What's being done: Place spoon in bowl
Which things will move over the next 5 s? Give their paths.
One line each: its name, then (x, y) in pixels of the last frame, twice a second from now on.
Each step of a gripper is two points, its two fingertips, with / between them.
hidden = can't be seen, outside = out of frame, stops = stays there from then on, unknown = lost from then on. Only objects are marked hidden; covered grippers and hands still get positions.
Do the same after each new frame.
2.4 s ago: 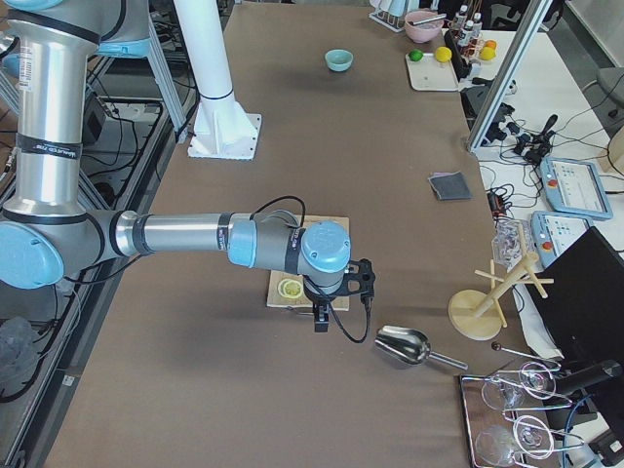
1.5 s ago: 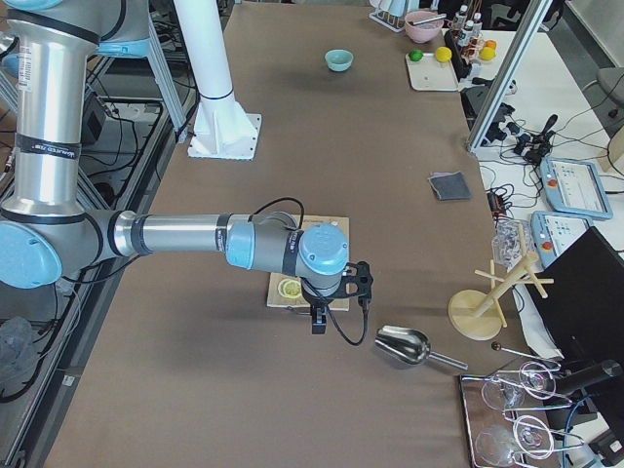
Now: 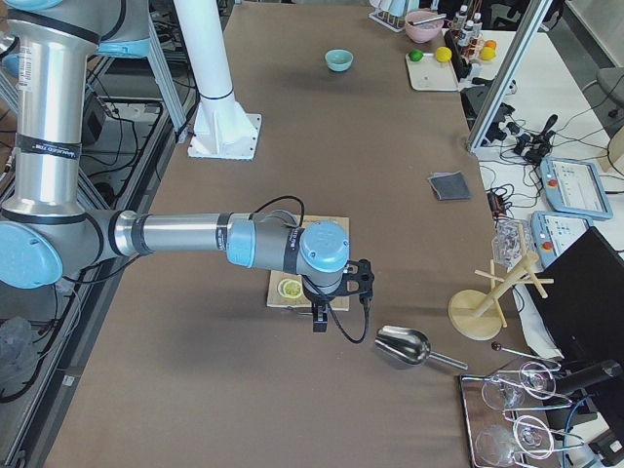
light green bowl: (338, 60) (338, 60) (338, 60) (338, 60) (338, 60) (338, 60) (338, 60) (342, 58) (362, 67) (361, 87) (350, 114)
robot's left gripper: outside outside (365, 1)/(360, 9) (363, 22)/(359, 27) (352, 45)/(349, 50) (344, 54)/(340, 59) (340, 58)/(339, 60) (341, 56)/(341, 56) (360, 59)/(360, 59) (356, 95)/(356, 95) (342, 124)/(342, 125)
robot's right gripper: (318, 286)/(319, 322) (319, 286)/(319, 322) (321, 284)/(322, 320) (322, 283)/(323, 319) (322, 283)/(323, 319) (322, 283)/(323, 319) (322, 283)/(323, 319) (326, 279)/(328, 315) (340, 271)/(343, 306) (340, 270)/(344, 305) (343, 264)/(343, 299)

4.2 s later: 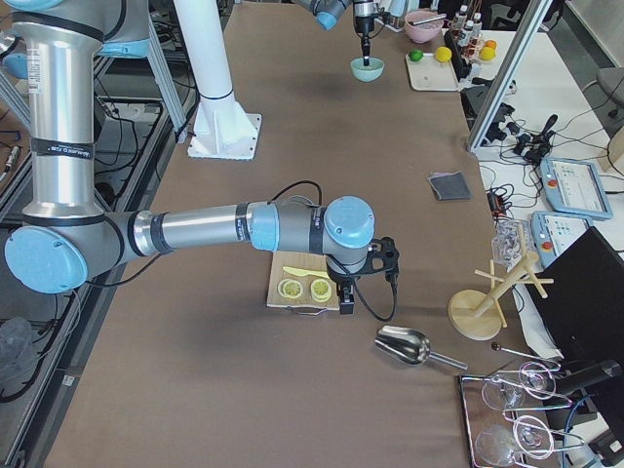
light green bowl: (368, 69) (357, 95) (347, 122) (342, 135) stops
robot's left gripper: (363, 67)/(363, 67) (350, 107)/(350, 108) (341, 127)/(341, 128) (340, 128)/(340, 129) (345, 103)/(345, 111) (359, 76)/(358, 85) (366, 66)/(366, 75) stops
robot's right gripper: (340, 270)/(344, 306) (341, 269)/(344, 304) (344, 262)/(342, 298) (348, 257)/(346, 292) (353, 222)/(357, 255) (344, 182)/(359, 207) (333, 188)/(352, 206) (325, 208)/(345, 224) (327, 222)/(346, 238) (323, 224)/(342, 240) (320, 223)/(339, 238)

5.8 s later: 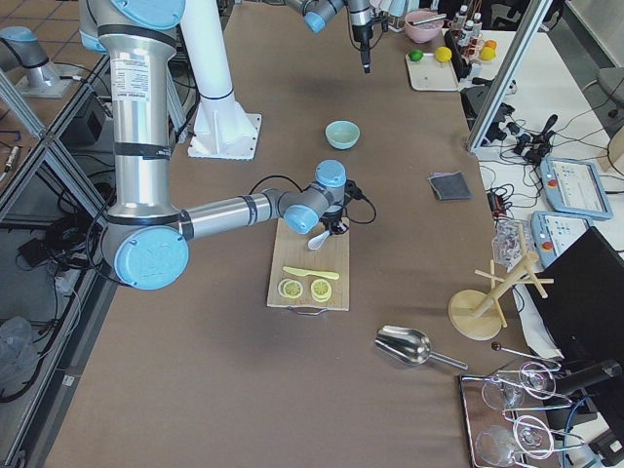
white spoon: (321, 238) (319, 212) (331, 163) (340, 141) (347, 128) (348, 128) (348, 131) (349, 133) (349, 134) (349, 134) hidden
robot's left gripper: (366, 67)/(365, 75) (366, 67)/(365, 75) (370, 59)/(369, 68) (376, 39)/(374, 47) (378, 33)/(376, 41) (380, 34)/(378, 42) (383, 35)/(381, 43) (385, 36)/(383, 44) (385, 35)/(384, 43) (391, 20)/(391, 28) (387, 4)/(386, 11)
robot's right gripper: (328, 229)/(332, 233) (328, 206)/(332, 209) (343, 157)/(345, 161) (355, 127)/(356, 131) (359, 124)/(359, 128) (360, 123)/(360, 126) (358, 126)/(358, 129) (358, 123)/(359, 127) (365, 117)/(366, 129) (382, 135)/(385, 155) (384, 173)/(388, 197)

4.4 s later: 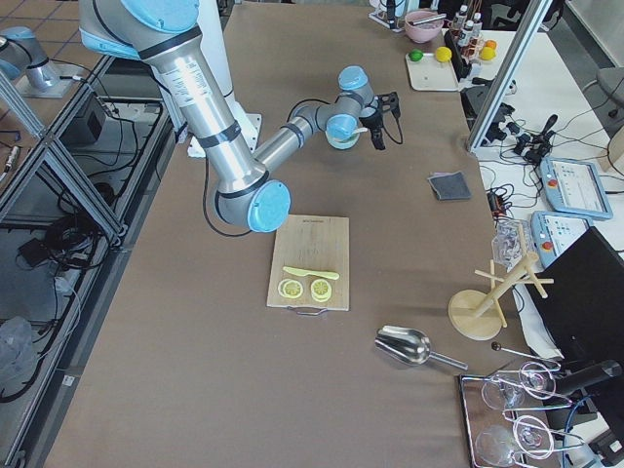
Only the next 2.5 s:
robot's left gripper: (390, 24)/(389, 32) (388, 5)/(387, 12) (383, 1)/(382, 8) outside/(371, 4) outside outside
robot's right gripper: (380, 130)/(382, 149) (383, 169)/(387, 192) (388, 211)/(388, 238) (360, 269)/(364, 300) (329, 291)/(330, 325) (327, 292)/(327, 325)

